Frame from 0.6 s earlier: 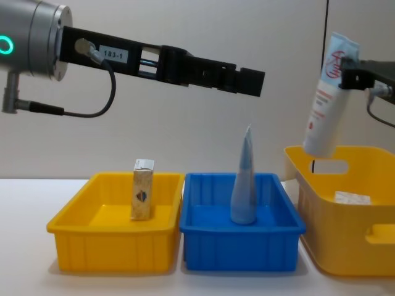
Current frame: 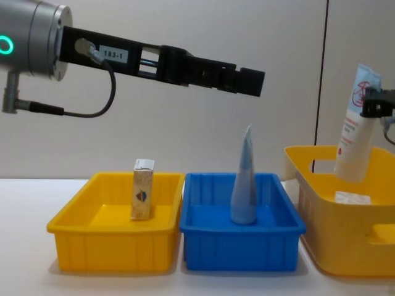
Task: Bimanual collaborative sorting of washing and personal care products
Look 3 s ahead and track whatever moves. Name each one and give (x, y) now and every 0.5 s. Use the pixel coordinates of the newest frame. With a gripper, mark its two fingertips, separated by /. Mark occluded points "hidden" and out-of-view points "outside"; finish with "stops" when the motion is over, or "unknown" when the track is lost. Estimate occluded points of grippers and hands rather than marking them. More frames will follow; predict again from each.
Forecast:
white and light blue tube with red logo: (358, 124) (364, 152) (371, 179) (378, 192) (385, 193) stops
right gripper: (366, 97)/(372, 95) (360, 117)/(372, 114) (355, 137)/(372, 134) (345, 126)/(375, 122) (334, 95)/(381, 89) (325, 67)/(376, 64) (322, 76)/(371, 70)

